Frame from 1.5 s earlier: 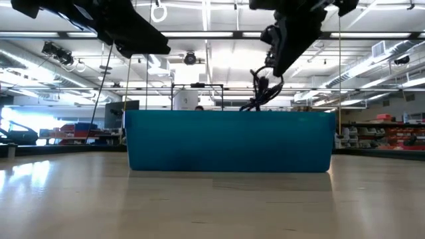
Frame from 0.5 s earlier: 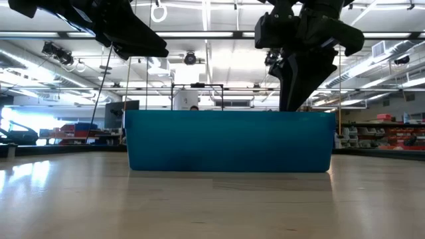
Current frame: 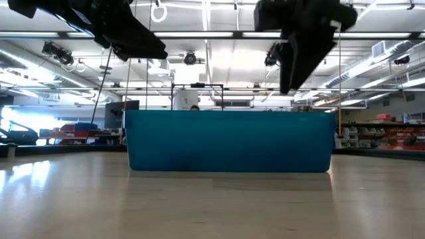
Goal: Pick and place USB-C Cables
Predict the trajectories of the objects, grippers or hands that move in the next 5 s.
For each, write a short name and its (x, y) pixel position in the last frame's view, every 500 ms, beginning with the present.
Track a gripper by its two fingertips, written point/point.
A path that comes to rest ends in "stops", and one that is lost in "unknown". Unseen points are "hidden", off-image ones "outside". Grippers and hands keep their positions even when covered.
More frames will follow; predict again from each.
robot's left gripper: (167, 56)/(165, 48) (166, 59)/(164, 51) (166, 58)/(163, 52) (166, 58)/(163, 52) (162, 57)/(158, 51) (159, 53)/(153, 46) (159, 54)/(153, 47) (154, 51)/(147, 43) stops
robot's right gripper: (294, 90)/(284, 94) (397, 61)/(388, 71) outside outside outside outside outside outside outside outside outside

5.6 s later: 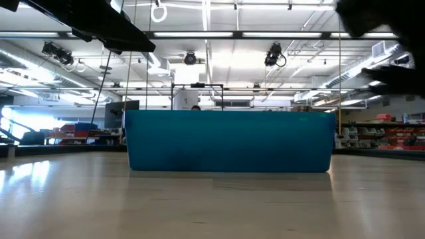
coiled black USB-C cable: (406, 82) (304, 80) (262, 82) hidden hidden hidden hidden hidden hidden hidden hidden
robot's left gripper: (155, 48)/(147, 40) (155, 48)/(147, 40) (154, 49)/(147, 41) (154, 49)/(147, 41) (153, 51)/(145, 44) (167, 18)/(160, 8) outside (199, 15)/(199, 3) (197, 14)/(197, 2) (188, 21)/(187, 11) (138, 42)/(134, 32)
robot's right gripper: outside (289, 88)/(291, 90) (244, 81)/(246, 83) (235, 73)/(240, 81) (234, 71)/(240, 81) (202, 25)/(205, 35) outside outside outside (257, 31)/(254, 40) (286, 43)/(282, 51)

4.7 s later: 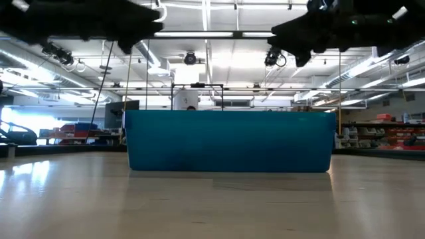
robot's left gripper: (167, 24)/(165, 14) (134, 47)/(129, 37) (127, 50)/(122, 40) (124, 58)/(119, 48) (119, 67)/(113, 58) (114, 67)/(109, 57) (113, 63)/(106, 55) (113, 60)/(106, 55) (108, 59)/(108, 59) (107, 56)/(105, 54) (107, 55)/(105, 53)
robot's right gripper: (271, 31)/(267, 40) (297, 49)/(293, 57) (314, 62)/(308, 70) (320, 64)/(314, 72) (326, 67)/(319, 75) (332, 66)/(325, 74) (336, 63)/(328, 69) (335, 65)/(329, 69) (334, 65)/(334, 65) (337, 61)/(336, 62) (337, 61)/(336, 62)

